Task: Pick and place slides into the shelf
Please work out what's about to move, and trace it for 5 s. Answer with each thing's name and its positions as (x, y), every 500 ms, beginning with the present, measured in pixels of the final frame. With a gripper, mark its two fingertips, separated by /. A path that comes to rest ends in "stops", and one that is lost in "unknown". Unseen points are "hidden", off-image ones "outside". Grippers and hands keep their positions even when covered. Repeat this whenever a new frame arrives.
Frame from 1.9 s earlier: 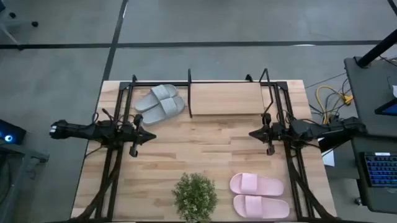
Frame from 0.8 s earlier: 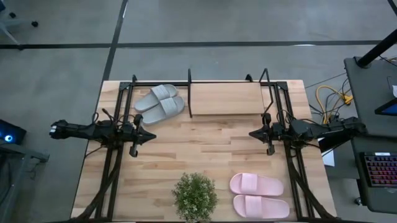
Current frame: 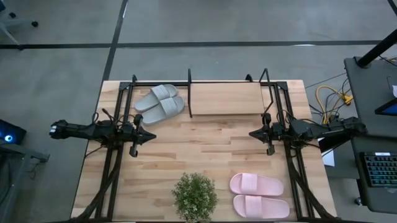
robot's left gripper: (157, 138)/(157, 138) (157, 138)/(157, 138) (157, 138)/(157, 138) (157, 138)/(157, 138) (157, 137)/(157, 137) (156, 135)/(156, 135) (150, 126)/(150, 126) (145, 121)/(145, 121) (157, 127)/(157, 127) (159, 124)/(159, 124) (159, 123)/(159, 123)
robot's right gripper: (248, 134)/(248, 134) (248, 134)/(248, 134) (248, 134)/(248, 134) (248, 134)/(248, 134) (248, 134)/(248, 134) (249, 133)/(249, 133) (249, 132)/(249, 132) (249, 132)/(249, 132) (251, 132)/(251, 132) (255, 132)/(255, 132) (255, 141)/(255, 141)

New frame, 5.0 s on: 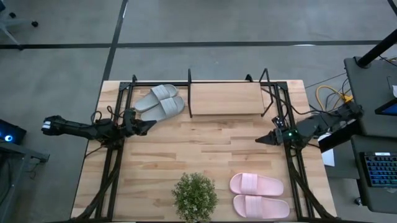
robot's right gripper: (255, 141)/(255, 141) (254, 151)/(254, 151) (253, 164)/(253, 164) (256, 174)/(256, 174) (260, 183)/(260, 183) (261, 186)/(261, 185) (259, 184)/(261, 183) (256, 186)/(258, 185) (252, 185)/(254, 184) stops

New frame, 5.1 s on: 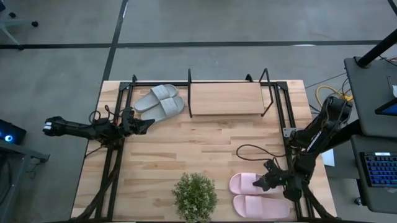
pink slide sandal: (256, 184) (259, 171) (261, 159) (254, 152) (243, 149) (232, 146) (228, 145) (228, 143) (227, 142) (225, 141) (222, 140)
robot's left gripper: (157, 122)/(157, 122) (158, 122)/(158, 122) (161, 125)/(161, 125) (172, 135)/(172, 135) (189, 141)/(189, 142) (202, 148)/(202, 150) (210, 155)/(211, 157) (211, 152)/(212, 153) (209, 151)/(211, 153) (211, 149)/(213, 150) (212, 148)/(213, 149)
robot's right gripper: (254, 183)/(254, 183) (258, 170)/(258, 170) (261, 161)/(261, 161) (255, 153)/(255, 153) (245, 150)/(245, 150) (234, 148)/(234, 148) (230, 146)/(230, 146) (230, 145)/(230, 145) (230, 143)/(230, 143) (229, 143)/(229, 143) (226, 141)/(226, 141)

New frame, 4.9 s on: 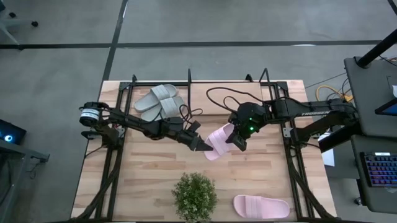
pink slide sandal: (223, 140) (221, 139) (221, 137) (221, 134) (221, 127) (218, 118) (214, 110) (211, 103) (210, 101) (208, 99) (206, 98)
robot's left gripper: (212, 147)/(213, 149) (213, 147)/(213, 147) (213, 144)/(213, 144) (214, 142)/(214, 142) (213, 138)/(213, 138) (211, 131)/(211, 131) (208, 124)/(209, 124) (207, 121)/(208, 121) (208, 118)/(208, 118) (207, 116)/(208, 115) (205, 115)/(206, 115)
robot's right gripper: (226, 142)/(226, 142) (226, 141)/(226, 141) (225, 138)/(225, 138) (223, 138)/(224, 135) (221, 128)/(224, 123) (226, 114)/(230, 109) (237, 104)/(242, 101) (239, 104)/(243, 100) (239, 107)/(242, 104) (238, 112)/(241, 108) (238, 113)/(241, 110)

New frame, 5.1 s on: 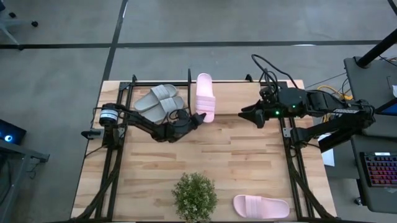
robot's right gripper: (238, 115)/(241, 111) (238, 122)/(240, 117) (236, 127)/(238, 123) (236, 127)/(238, 123) (235, 127)/(238, 123) (236, 127)/(238, 123) (236, 127)/(238, 123) (236, 128)/(238, 124) stops

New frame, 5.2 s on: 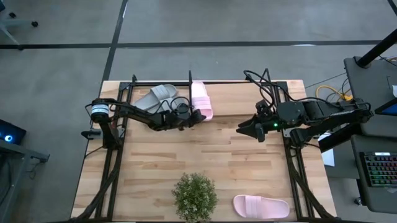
robot's left gripper: (202, 119)/(206, 117) (202, 123)/(208, 119) (210, 123)/(214, 120) (200, 120)/(205, 119) (191, 105)/(195, 104) (187, 99)/(190, 99) stops
robot's right gripper: (236, 130)/(238, 126) (236, 131)/(238, 127) (236, 133)/(238, 129) (237, 141)/(239, 136) (242, 158)/(244, 154) (249, 168)/(252, 165) (253, 184)/(256, 182) (258, 196)/(262, 194) (261, 200)/(265, 197) (260, 205)/(265, 203) (258, 209)/(263, 207)

